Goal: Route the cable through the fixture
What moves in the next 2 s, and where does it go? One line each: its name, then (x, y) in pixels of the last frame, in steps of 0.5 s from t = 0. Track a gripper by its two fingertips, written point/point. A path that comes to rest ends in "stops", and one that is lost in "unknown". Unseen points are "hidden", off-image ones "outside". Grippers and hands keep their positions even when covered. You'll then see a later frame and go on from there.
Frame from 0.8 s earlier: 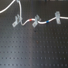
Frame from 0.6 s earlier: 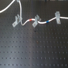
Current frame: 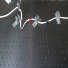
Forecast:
white cable with colored tape: (27, 21) (28, 20) (29, 19) (30, 18) (31, 17)
robot gripper: (19, 11)/(20, 10) (18, 15)/(19, 14) (17, 17)/(18, 16) (15, 16)/(16, 15) (14, 16)/(15, 15)

